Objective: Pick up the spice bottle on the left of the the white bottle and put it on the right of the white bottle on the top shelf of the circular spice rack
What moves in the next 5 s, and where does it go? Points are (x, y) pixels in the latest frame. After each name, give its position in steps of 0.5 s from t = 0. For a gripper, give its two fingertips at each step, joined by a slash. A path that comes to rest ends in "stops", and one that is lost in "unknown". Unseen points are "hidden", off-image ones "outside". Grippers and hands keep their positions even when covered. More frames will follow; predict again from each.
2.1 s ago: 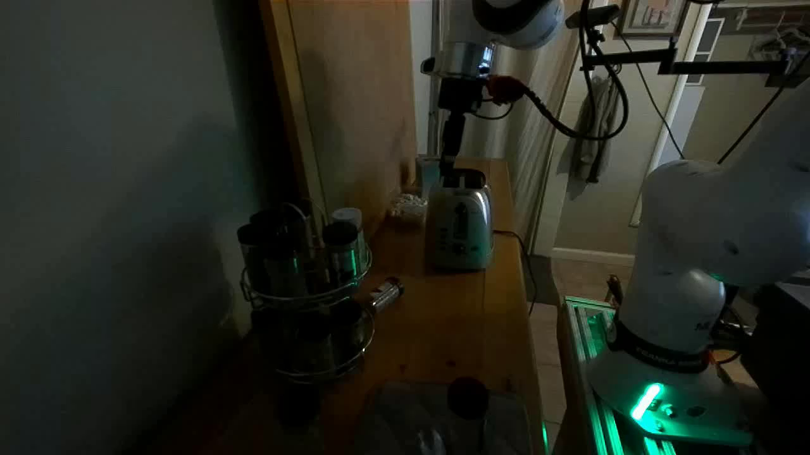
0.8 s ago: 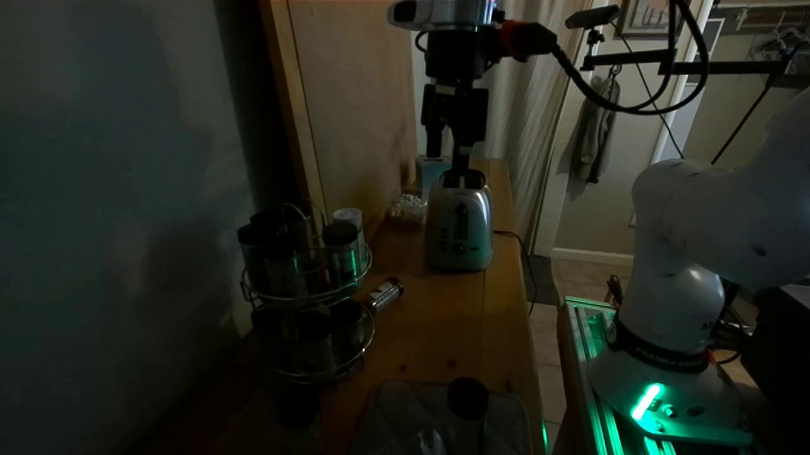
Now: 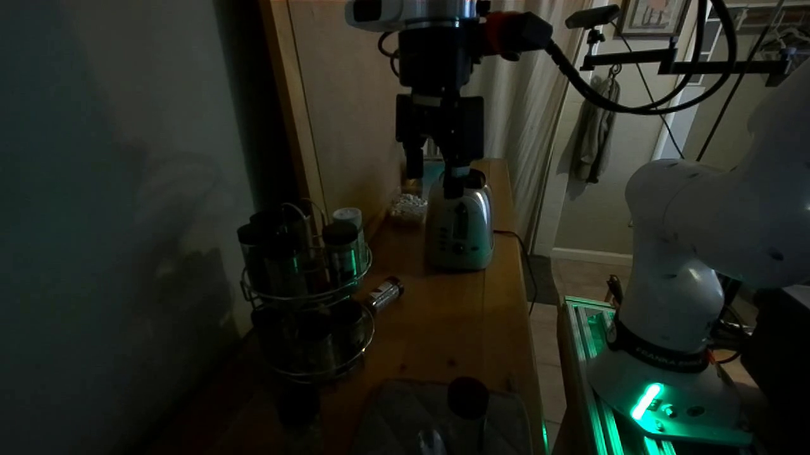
gripper: (416, 177)/(450, 196) (401, 194)/(431, 216) (367, 216)/(380, 246) (354, 217)/(359, 250) (352, 214)/(355, 247) (348, 223)/(350, 249) (346, 215)/(347, 249) (345, 219)/(346, 253) (340, 220)/(340, 254) stops

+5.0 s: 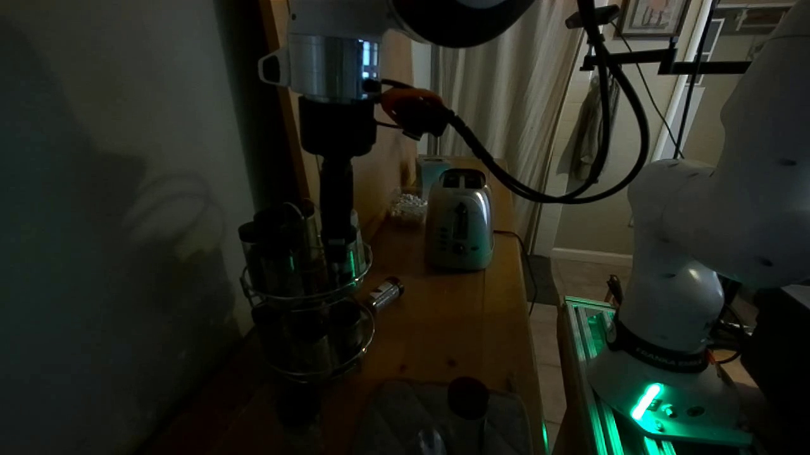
black-lidded spice bottle: (340, 257) (341, 255) (342, 255) (341, 255) (340, 255) (338, 255) (335, 253) (329, 240) (321, 203) (326, 169) (327, 151)
gripper: (337, 223)/(336, 258) (337, 219)/(335, 254) (346, 221)/(343, 256) (346, 222)/(343, 257) (343, 233)/(340, 260) (342, 242)/(340, 262) (342, 243)/(339, 262) (328, 215)/(324, 233) (324, 180)/(319, 195) (332, 140)/(326, 153) (336, 125)/(329, 136)

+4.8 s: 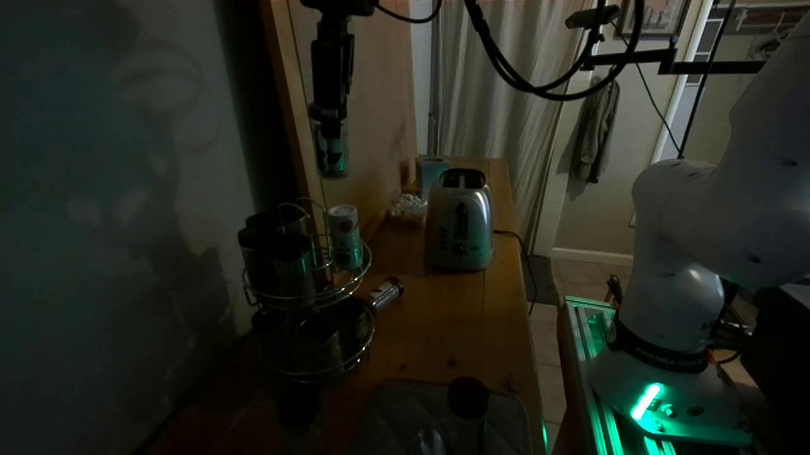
black-lidded spice bottle: (330, 147) (322, 158) (325, 177) (336, 196) (347, 216) (349, 221) (350, 227) (352, 233) stops
white bottle: (346, 236) (348, 239) (349, 240) (350, 240) (352, 242) (357, 245) (358, 247) (357, 249) (354, 253) (348, 257) (345, 259)
gripper: (337, 124)/(331, 136) (328, 136)/(320, 148) (332, 158)/(325, 170) (343, 176)/(337, 190) (354, 191)/(348, 205) (356, 199)/(351, 213) (355, 203)/(348, 216) (359, 219)/(353, 232) (361, 223)/(353, 236) (368, 220)/(354, 242) (372, 213)/(352, 238)

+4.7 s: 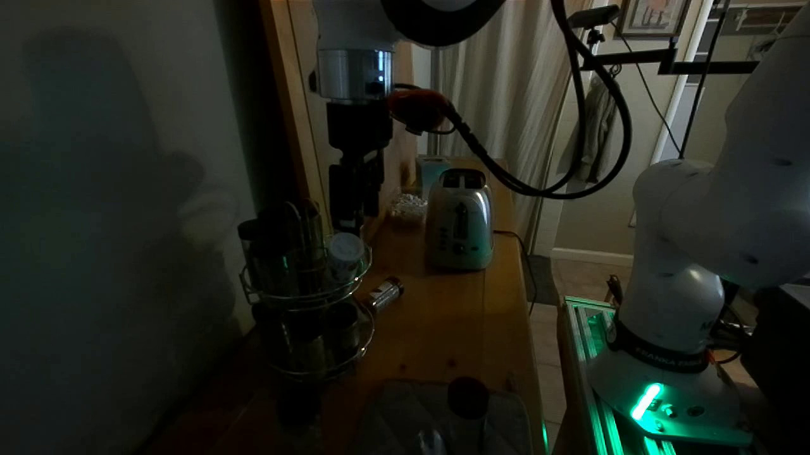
white bottle: (344, 259) (345, 258) (346, 258) (346, 258) (346, 258) (342, 259) (336, 260) (332, 262) (330, 260) (353, 252) (361, 245)
gripper: (371, 215)/(352, 241) (371, 210)/(351, 234) (368, 190)/(346, 211) (369, 192)/(360, 205) (361, 225)/(361, 226) (348, 242)/(348, 243) (333, 239)/(333, 240) (325, 235)/(325, 235) (325, 231)/(323, 235) (327, 211)/(317, 230) (333, 191)/(317, 216)

